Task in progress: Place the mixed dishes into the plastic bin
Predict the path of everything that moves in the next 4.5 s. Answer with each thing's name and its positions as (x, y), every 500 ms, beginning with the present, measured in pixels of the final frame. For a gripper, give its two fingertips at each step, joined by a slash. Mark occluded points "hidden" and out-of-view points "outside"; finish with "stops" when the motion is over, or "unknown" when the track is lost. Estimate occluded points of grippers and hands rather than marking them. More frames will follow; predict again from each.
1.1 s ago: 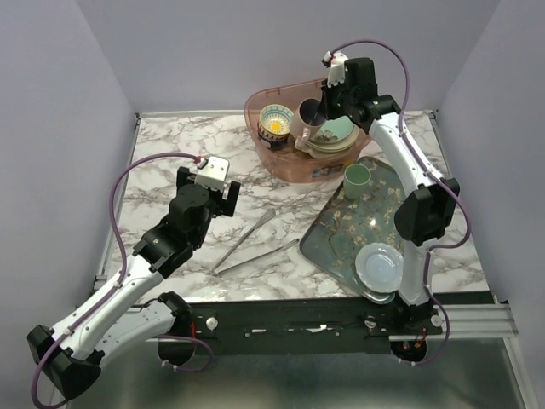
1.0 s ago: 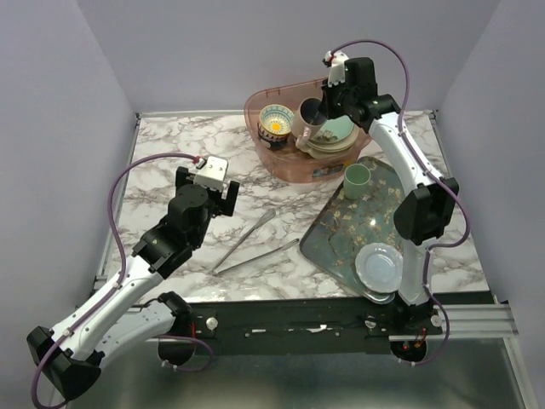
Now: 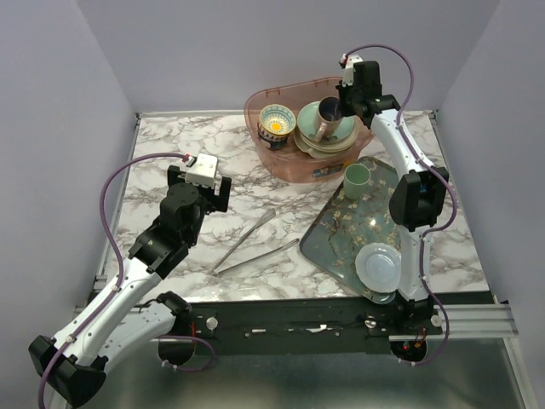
robot's left gripper: (190, 176)/(222, 183) (189, 176)/(222, 183) (189, 176)/(222, 183) (188, 175)/(221, 182) (178, 175)/(210, 178) (179, 178)/(210, 179) (171, 178)/(202, 180) (169, 187)/(200, 189) stops
robot's right gripper: (341, 107)/(341, 107) (340, 109)/(343, 108) (338, 99)/(345, 98) (339, 91)/(348, 89) (347, 106)/(358, 99) (364, 164)/(386, 140) (370, 178)/(396, 157) (383, 171)/(413, 159) (387, 169)/(420, 159) (388, 169)/(421, 160)

